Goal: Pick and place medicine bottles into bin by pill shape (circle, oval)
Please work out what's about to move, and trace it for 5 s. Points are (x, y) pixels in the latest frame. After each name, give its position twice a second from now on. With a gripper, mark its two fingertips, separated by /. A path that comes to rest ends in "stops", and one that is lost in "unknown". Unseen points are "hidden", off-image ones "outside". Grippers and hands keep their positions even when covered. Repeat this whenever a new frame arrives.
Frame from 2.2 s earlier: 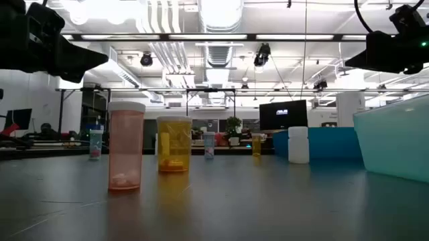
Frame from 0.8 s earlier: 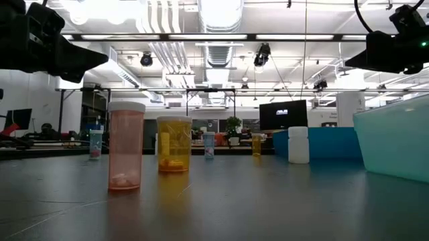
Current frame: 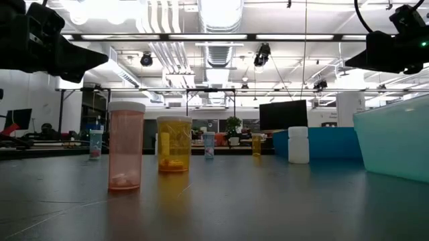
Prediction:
left gripper: (107, 58)/(109, 59) (107, 58)/(109, 59) (107, 58)/(109, 59) (107, 58)/(109, 59) (107, 54)/(109, 56) (106, 38)/(107, 41) (104, 28)/(106, 32) (102, 16)/(104, 20) (124, 11)/(125, 15) (161, 14)/(162, 18) (196, 16)/(196, 21)
right gripper: (345, 63)/(345, 65) (345, 63)/(345, 65) (345, 63)/(345, 65) (345, 63)/(345, 65) (345, 63)/(345, 65) (344, 61)/(351, 67) (344, 56)/(354, 69) (343, 56)/(354, 69) (345, 42)/(354, 54) (349, 16)/(354, 31) (354, 6)/(363, 9)

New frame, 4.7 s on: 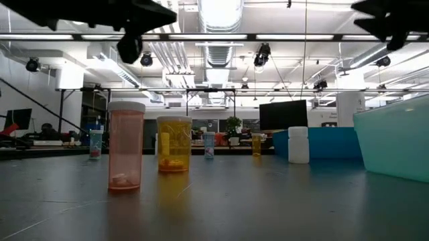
large amber pill bottle: (174, 144) (174, 144) (174, 144) (174, 144) (174, 144) (173, 144) (176, 140) (197, 110) (255, 33) (309, 1) (359, 2)
left gripper: (176, 15)/(176, 19) (209, 16)/(208, 21) (173, 63)/(175, 63) (172, 87)/(180, 78) (168, 123)/(172, 120) (175, 138)/(178, 134) (180, 141)/(182, 136) (200, 110)/(200, 108) (254, 31)/(250, 35) outside (383, 0)/(362, 13)
right gripper: (351, 6)/(354, 22) (356, 6)/(369, 0) (357, 3)/(369, 0) (357, 3)/(369, 0) (357, 3)/(369, 0) (357, 3)/(369, 0) (357, 3)/(369, 0) (357, 3)/(369, 0) (357, 3)/(369, 0) (355, 1)/(367, 0) outside

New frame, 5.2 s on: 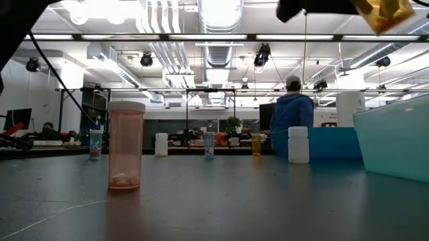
large amber pill bottle: (379, 3) (404, 65) (412, 94) (414, 116) (418, 139) stops
left gripper: (383, 0)/(362, 13) (422, 51)/(389, 68) (428, 79)/(397, 94) (428, 84)/(397, 99) (428, 76)/(396, 93) (426, 46)/(386, 68) outside outside (144, 11)/(150, 20) (136, 12)/(143, 23) (134, 15)/(141, 26)
right gripper: outside outside outside outside outside outside outside outside (310, 10)/(310, 31) (269, 19)/(278, 37) (252, 47)/(264, 56)

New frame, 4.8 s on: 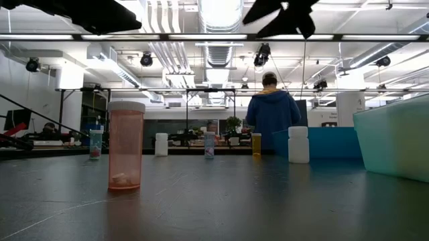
right gripper: (243, 22)/(256, 36) (264, 84)/(276, 86) (281, 107)/(293, 108) (292, 131)/(303, 127) (295, 141)/(304, 135) outside outside outside outside outside outside

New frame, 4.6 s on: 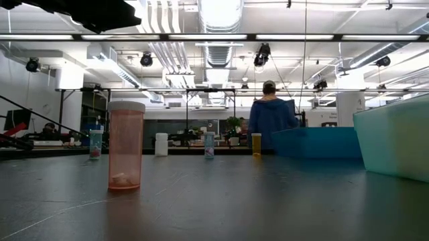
white pill bottle: hidden hidden hidden (275, 75) (288, 120) hidden hidden hidden (304, 88) (310, 66) hidden
right gripper: outside outside outside (272, 72)/(282, 70) (286, 118)/(294, 114) (292, 133)/(300, 131) (292, 136)/(300, 133) (292, 137)/(300, 134) (297, 105)/(306, 103) (308, 59)/(318, 61) outside

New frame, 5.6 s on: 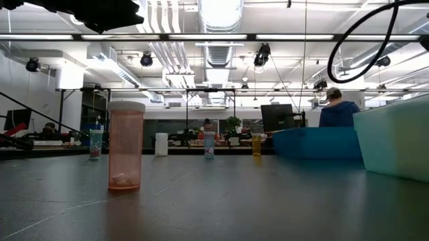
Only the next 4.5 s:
left gripper: (139, 7)/(144, 21) (139, 7)/(144, 21) (139, 6)/(144, 20) (139, 6)/(144, 19) (144, 1)/(149, 14) (178, 43)/(176, 50) (177, 75)/(179, 78) (166, 101)/(174, 100) (160, 122)/(174, 121) (158, 134)/(171, 133)
right gripper: outside outside outside (353, 39)/(356, 38) (291, 23)/(293, 25) (276, 48)/(278, 54) (276, 56)/(278, 62) stops

